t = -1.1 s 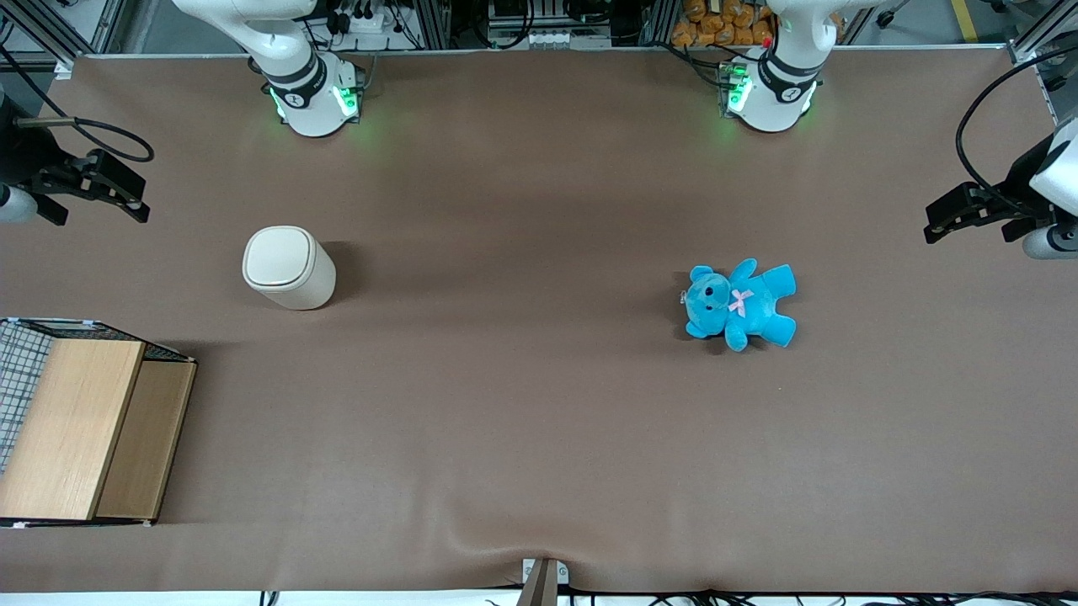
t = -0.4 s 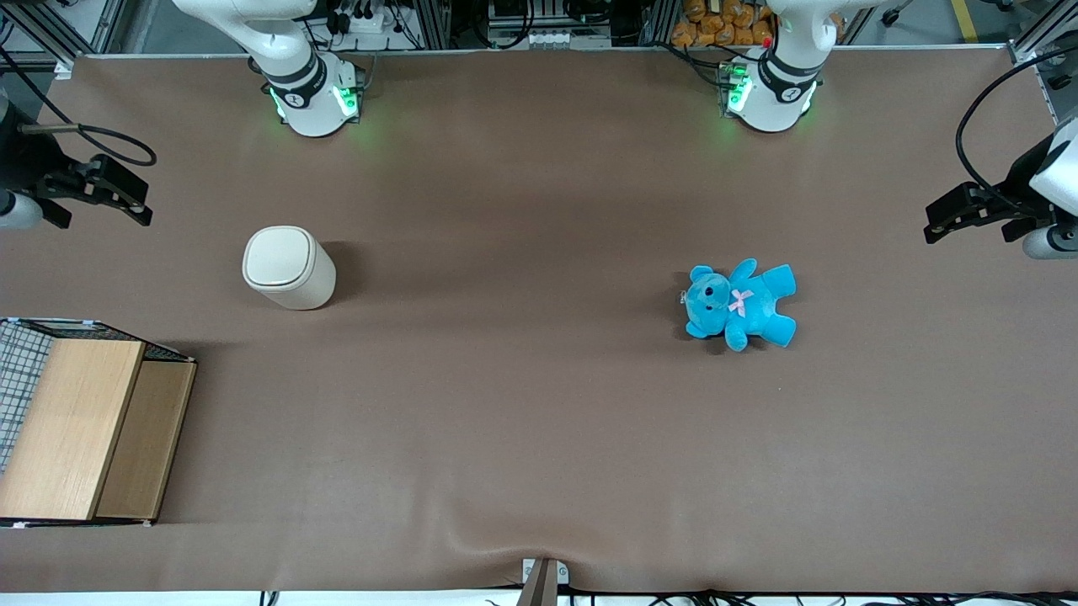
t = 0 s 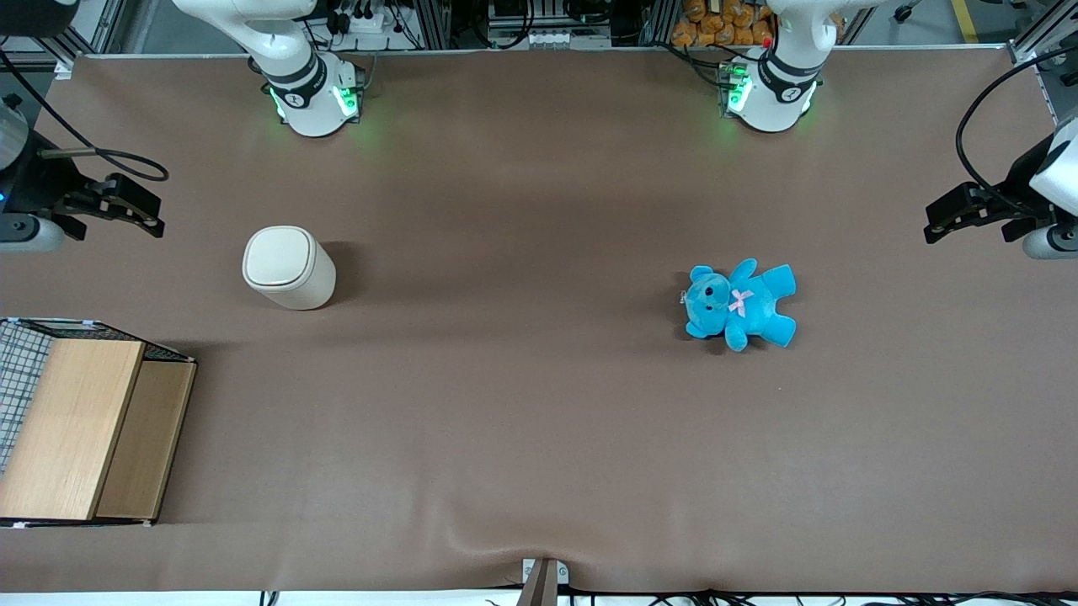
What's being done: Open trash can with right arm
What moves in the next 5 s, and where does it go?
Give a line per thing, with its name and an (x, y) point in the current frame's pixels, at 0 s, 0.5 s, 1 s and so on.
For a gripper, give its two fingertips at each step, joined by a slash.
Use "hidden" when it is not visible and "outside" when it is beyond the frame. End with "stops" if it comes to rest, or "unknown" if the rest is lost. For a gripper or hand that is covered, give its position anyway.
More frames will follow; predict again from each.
left gripper: (163, 224)/(160, 236) (200, 238)/(199, 250) (242, 254)/(240, 266) (248, 251)/(246, 262) (249, 244)/(247, 256) (235, 244)/(233, 256) (244, 246)/(242, 258) (253, 247)/(251, 258) (257, 244)/(255, 256) (258, 239)/(256, 251) (259, 233)/(258, 245)

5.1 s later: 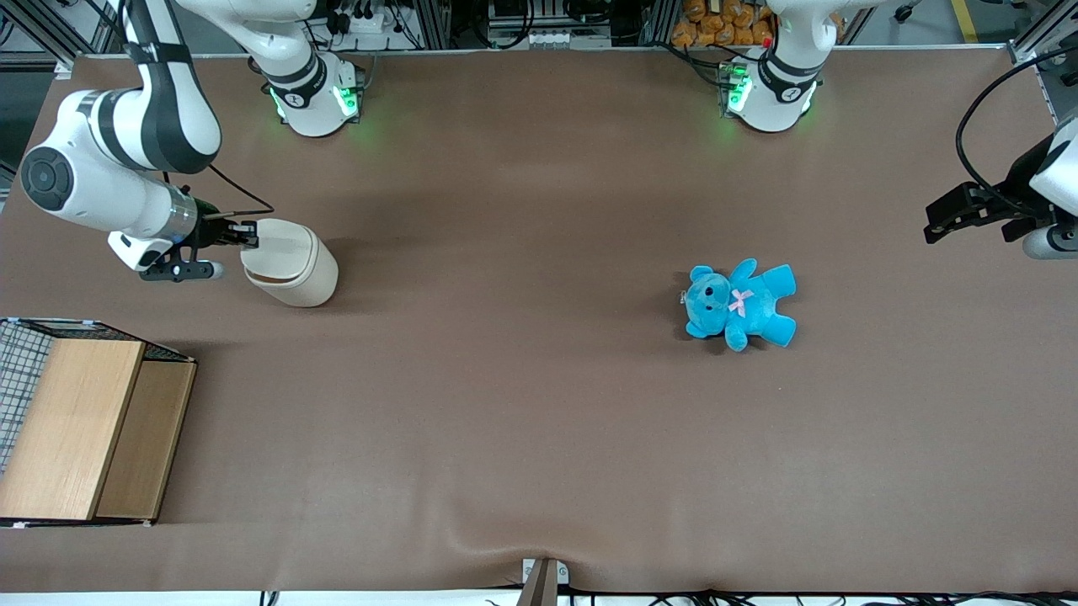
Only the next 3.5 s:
left gripper: (259, 232)/(258, 244) (264, 220)/(262, 231) (238, 212)/(235, 223) (173, 209)/(169, 221) (138, 208)/(133, 222) (132, 210)/(127, 224) stops

